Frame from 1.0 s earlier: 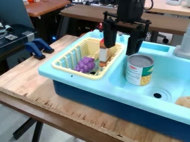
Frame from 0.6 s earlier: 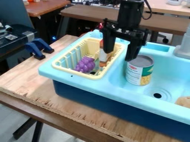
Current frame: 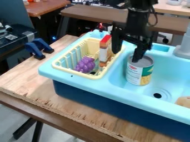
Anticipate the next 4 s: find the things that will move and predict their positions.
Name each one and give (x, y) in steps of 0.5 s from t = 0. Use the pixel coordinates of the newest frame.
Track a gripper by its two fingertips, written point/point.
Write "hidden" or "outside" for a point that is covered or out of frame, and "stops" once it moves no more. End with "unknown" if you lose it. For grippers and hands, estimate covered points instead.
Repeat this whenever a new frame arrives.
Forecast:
can of corn: (140, 70) (140, 70) (140, 70) (144, 71) (154, 73) (171, 76) (182, 82) (185, 84) (186, 84)
black robot gripper: (116, 53)/(135, 62) (121, 54)/(141, 63) (122, 55)/(142, 65) (129, 59)/(149, 67) (140, 62)/(162, 69) (158, 66)/(180, 71) (170, 72)/(189, 77) (171, 72)/(189, 77) (169, 64)/(189, 68)

